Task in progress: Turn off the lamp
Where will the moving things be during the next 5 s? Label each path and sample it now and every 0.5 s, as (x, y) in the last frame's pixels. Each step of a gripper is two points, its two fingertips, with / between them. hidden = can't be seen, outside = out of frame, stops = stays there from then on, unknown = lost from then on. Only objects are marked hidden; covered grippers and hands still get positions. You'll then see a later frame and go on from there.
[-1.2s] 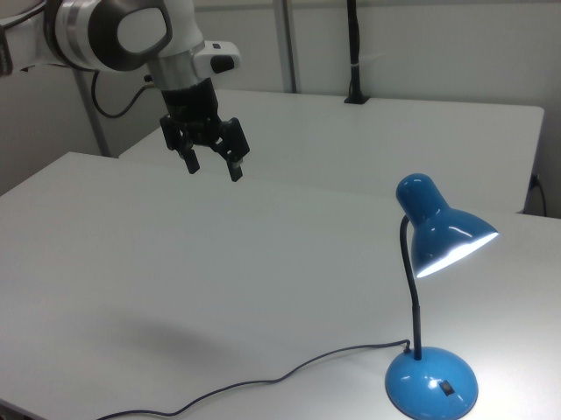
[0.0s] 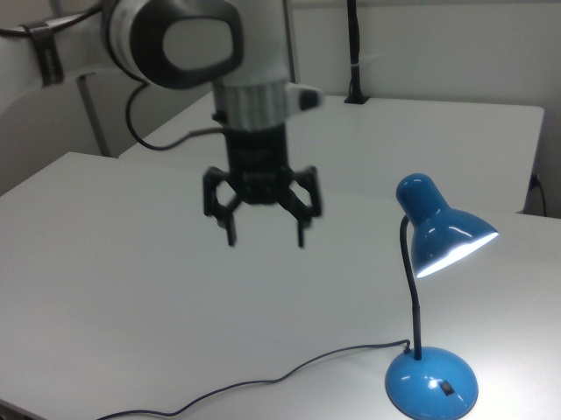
gripper: (299, 244)/(236, 243) (371, 385)/(342, 378) outside (441, 410)/(441, 410) (451, 384)/(451, 383) (455, 387)/(454, 387) (455, 384)/(455, 384) (455, 385)/(455, 385) (457, 401)/(457, 400) outside (383, 417)/(382, 417)

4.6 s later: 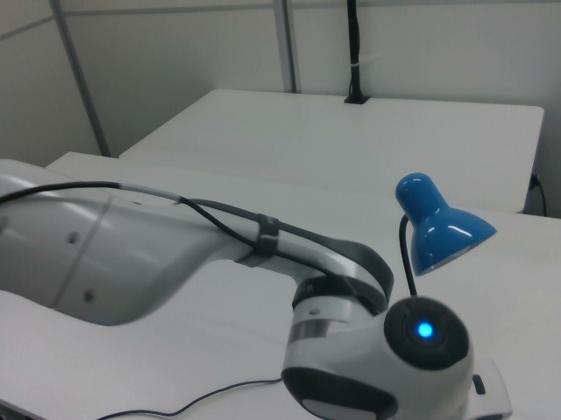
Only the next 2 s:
gripper: outside (361, 379)/(360, 379) (275, 220)/(272, 219) (220, 173)/(193, 162) (221, 158)/(175, 149)

